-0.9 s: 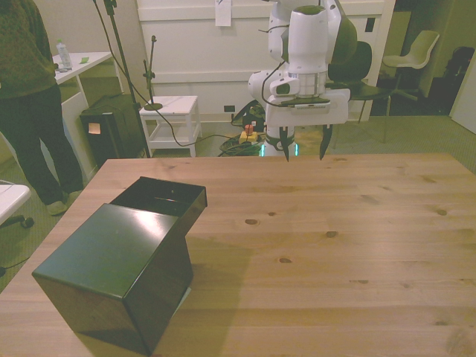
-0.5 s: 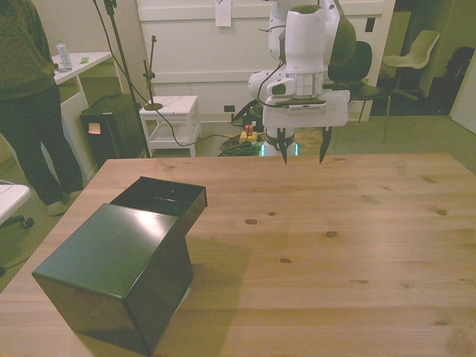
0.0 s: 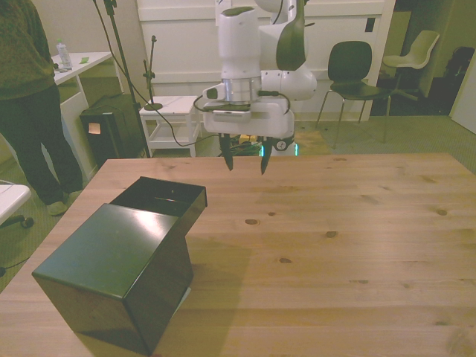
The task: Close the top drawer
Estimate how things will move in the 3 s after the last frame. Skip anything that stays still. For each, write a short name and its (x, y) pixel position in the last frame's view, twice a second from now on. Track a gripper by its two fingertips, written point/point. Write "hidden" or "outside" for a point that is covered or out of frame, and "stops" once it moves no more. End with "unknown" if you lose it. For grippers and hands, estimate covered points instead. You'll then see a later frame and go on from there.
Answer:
black drawer: (157, 208) (157, 208) (157, 208) (157, 208) (157, 208) (155, 208) (137, 226)
gripper: (235, 167)/(264, 171) (201, 184)/(230, 191) (191, 192)/(220, 201) (194, 193)/(218, 201) (192, 195)/(204, 200) (192, 197)/(192, 197) (170, 204)/(170, 204)

